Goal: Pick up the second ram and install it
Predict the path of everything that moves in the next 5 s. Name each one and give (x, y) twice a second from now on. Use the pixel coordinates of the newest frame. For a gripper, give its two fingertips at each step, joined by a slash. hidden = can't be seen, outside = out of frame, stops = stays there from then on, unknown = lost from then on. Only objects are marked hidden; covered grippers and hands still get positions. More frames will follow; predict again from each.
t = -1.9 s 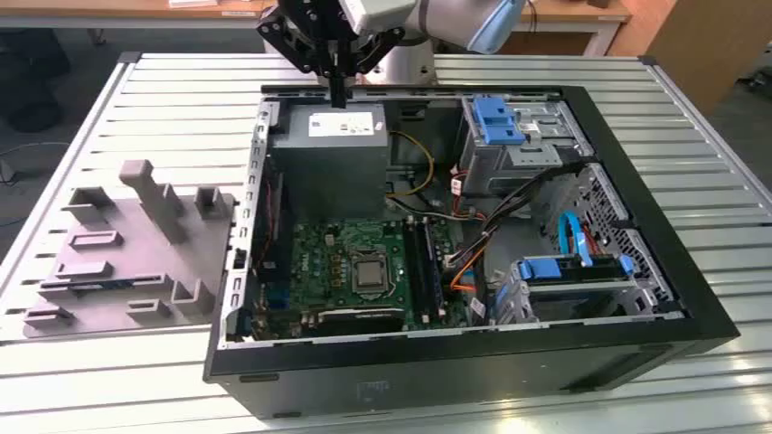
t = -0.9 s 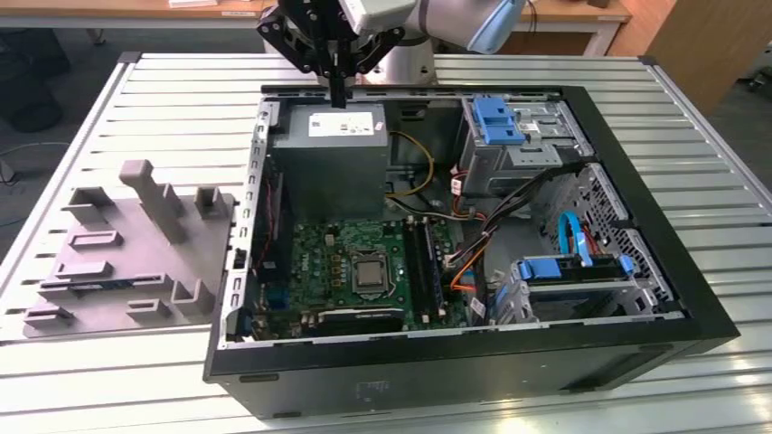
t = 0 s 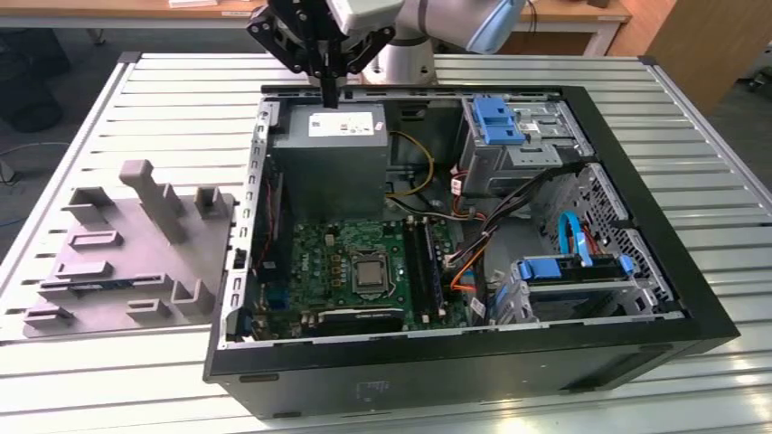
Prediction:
gripper: (333, 109)/(332, 109) (325, 109)/(324, 109) (314, 109)/(314, 109) (304, 110)/(304, 110) (293, 110)/(293, 110) (283, 111)/(282, 111) (272, 111)/(271, 111) (260, 111)/(259, 111) (248, 112)/(247, 112) (235, 112)/(234, 112) (222, 113)/(222, 113)

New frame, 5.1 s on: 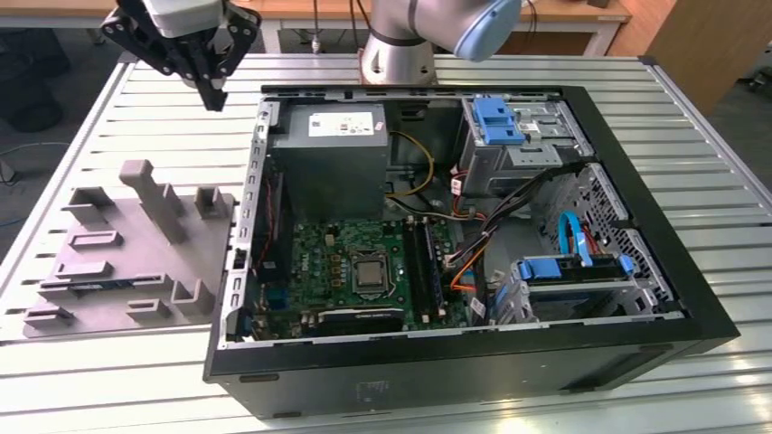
gripper: (220, 113)/(219, 113) (209, 113)/(208, 113) (196, 114)/(195, 114) (184, 114)/(183, 114) (172, 115)/(172, 115) (163, 115)/(162, 115) (156, 118)/(155, 118) (150, 123)/(149, 123) (147, 129)/(147, 129) (142, 133)/(141, 133) (134, 137)/(133, 137)

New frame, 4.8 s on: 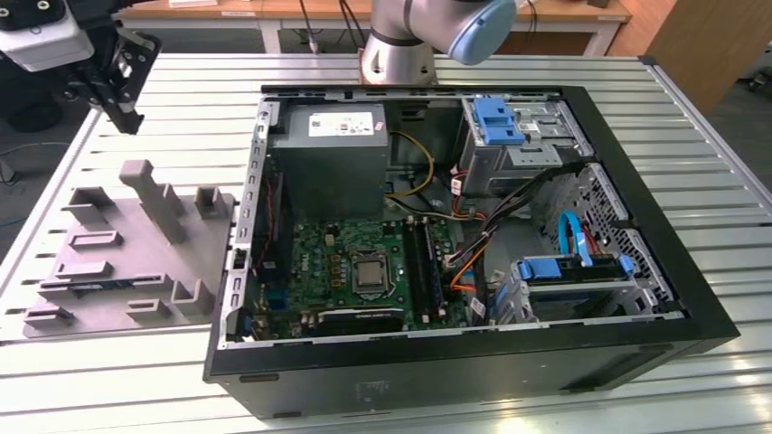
gripper: (137, 136)/(137, 136) (129, 140)/(129, 140) (122, 144)/(121, 144) (114, 148)/(114, 148) (108, 152)/(107, 152) (102, 156)/(101, 156) (96, 160)/(95, 160) (91, 165)/(90, 165) (87, 170)/(86, 170) (83, 175)/(83, 175) (79, 180)/(78, 180)

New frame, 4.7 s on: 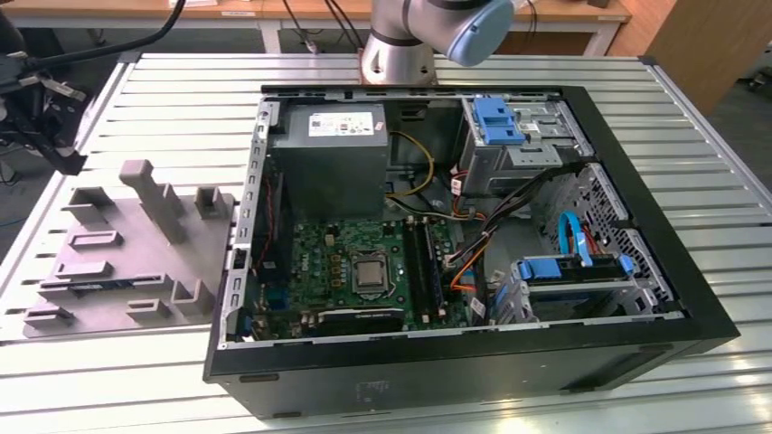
gripper: (82, 177)/(81, 177) (77, 182)/(77, 182) (73, 188)/(73, 188) (70, 195)/(69, 195) (68, 202)/(67, 202) (69, 208)/(68, 208) (69, 213)/(68, 213) stops

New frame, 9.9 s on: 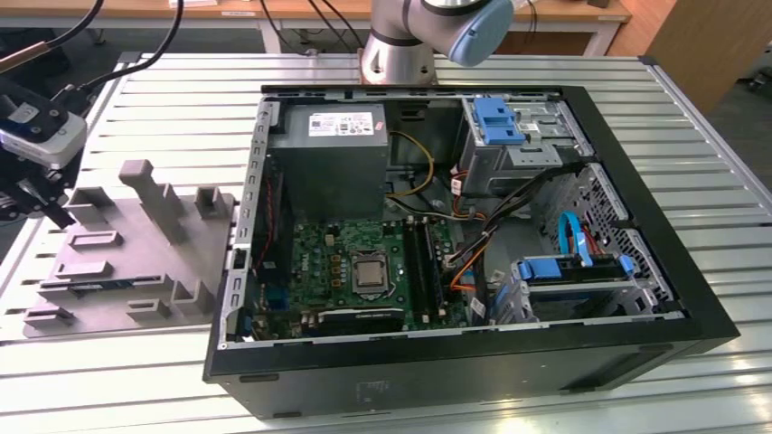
gripper: (72, 228)/(71, 228) (72, 229)/(71, 229) (72, 230)/(72, 230) (72, 231)/(72, 231) (72, 232)/(72, 232) (72, 233)/(72, 233) (73, 234)/(72, 234) (73, 235)/(73, 235) (74, 237)/(74, 238) (74, 243)/(74, 244) (76, 250)/(76, 251)

